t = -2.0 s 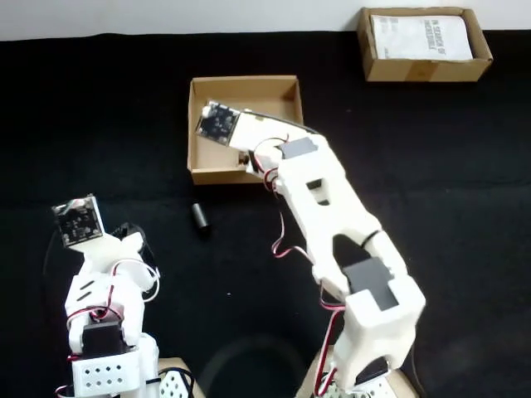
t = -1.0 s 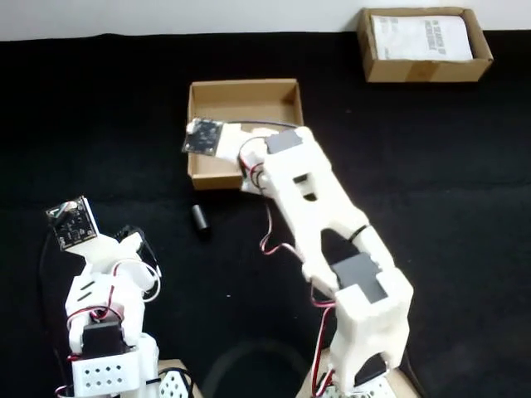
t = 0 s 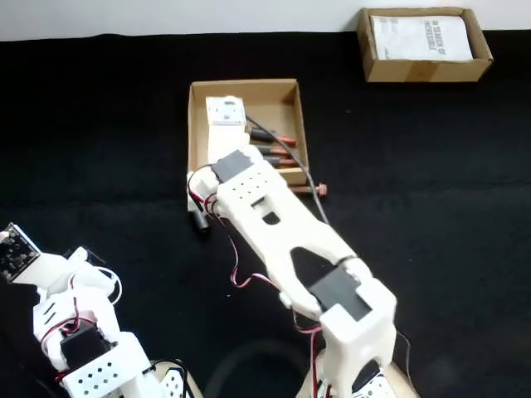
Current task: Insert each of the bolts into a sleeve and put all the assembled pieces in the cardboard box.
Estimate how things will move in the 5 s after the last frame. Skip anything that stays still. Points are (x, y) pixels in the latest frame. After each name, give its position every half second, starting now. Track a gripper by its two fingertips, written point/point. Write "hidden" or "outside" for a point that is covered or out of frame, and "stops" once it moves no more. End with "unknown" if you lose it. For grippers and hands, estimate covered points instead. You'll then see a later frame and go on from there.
black sleeve: (200, 217) hidden hidden hidden hidden hidden hidden (452, 103) (466, 208) (489, 209) hidden
left gripper: (85, 248)/(80, 253) (85, 248)/(80, 253) (85, 248)/(80, 253) (86, 247)/(81, 252) (88, 245)/(83, 250) (92, 244)/(86, 248) (103, 248)/(97, 252) (117, 252)/(111, 255) (143, 246)/(127, 248) (202, 226)/(185, 214) (260, 205)/(251, 181)
right gripper: (208, 192)/(233, 190) (192, 214)/(217, 209) (192, 221)/(213, 216) (195, 216)/(210, 212) (236, 160)/(249, 160) (318, 86)/(334, 88) (389, 47)/(413, 48) (435, 93)/(470, 97) (450, 195)/(487, 205) (476, 195)/(507, 209) (517, 212)/(528, 230)

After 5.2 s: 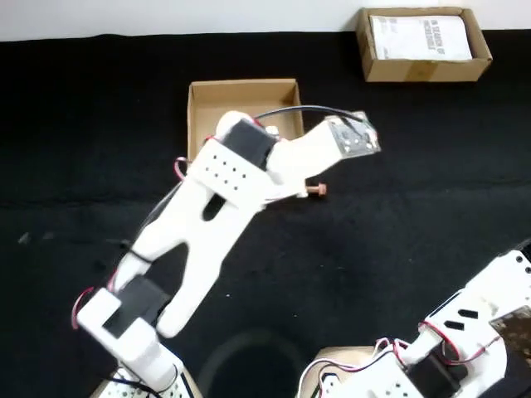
copper bolt: (300, 190) hidden (300, 190) hidden hidden hidden hidden hidden hidden (231, 127) (290, 117)
left gripper: (280, 197)/(272, 171) (302, 203)/(300, 179) (300, 199)/(298, 179) (298, 196)/(297, 180) (297, 196)/(297, 184) (299, 188)/(299, 179) (306, 156)/(302, 148) (267, 141)/(258, 134) (228, 127)/(214, 120) (233, 108)/(216, 102) (298, 100)/(282, 95)
right gripper: (529, 224)/(529, 243) (529, 234)/(529, 251) (529, 234)/(529, 251) (529, 234)/(529, 251) (529, 233)/(529, 251) (529, 230)/(529, 246) (514, 217)/(515, 230) (428, 205)/(436, 210) (341, 192)/(357, 191) (290, 185)/(309, 179) (290, 185)/(309, 179)

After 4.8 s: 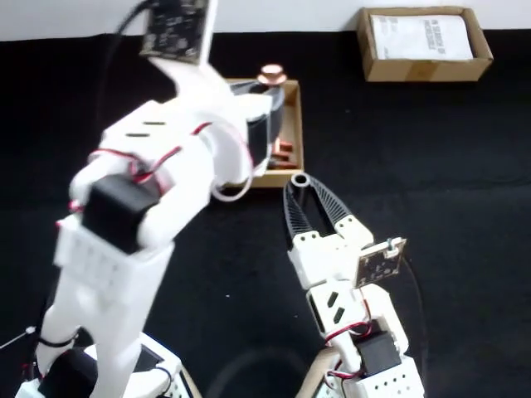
black sleeve: (300, 188) (300, 188) (300, 189) hidden (309, 190) (302, 166) (291, 131) (285, 112) hidden hidden hidden
copper bolt: (274, 109) (309, 129) (306, 141) (301, 179) (306, 193) (302, 169) (291, 135) (285, 117) hidden (276, 144) hidden
left gripper: (280, 91)/(264, 86) (319, 115)/(303, 109) (317, 128)/(302, 122) (313, 166)/(296, 159) (302, 220)/(278, 201) (242, 224)/(222, 207) (158, 201)/(148, 196) (119, 198)/(114, 199) (129, 215)/(122, 215) stops
right gripper: (290, 185)/(309, 179) (290, 185)/(309, 179) (290, 186)/(309, 180) (290, 186)/(309, 180) (296, 187)/(317, 182) (292, 165)/(312, 160) (282, 131)/(300, 125) (273, 131)/(284, 122) (269, 153)/(274, 143) (266, 158)/(275, 134) (281, 163)/(302, 152)

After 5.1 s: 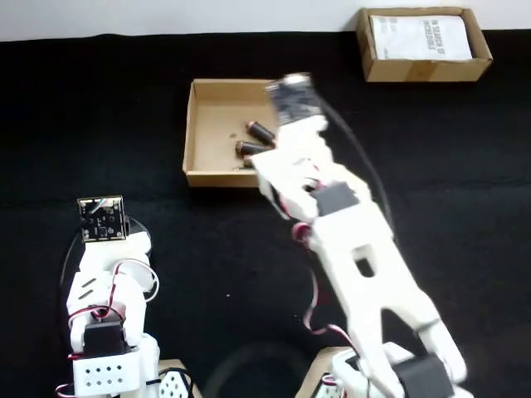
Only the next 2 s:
left gripper: (129, 217)/(123, 218) (131, 227)/(124, 228) (141, 274)/(134, 275) (142, 288)/(135, 289) (142, 288)/(135, 289)
right gripper: (284, 164)/(306, 155) (324, 255)/(346, 253) (333, 279)/(345, 279) (344, 286)/(350, 287) (351, 286)/(358, 288)

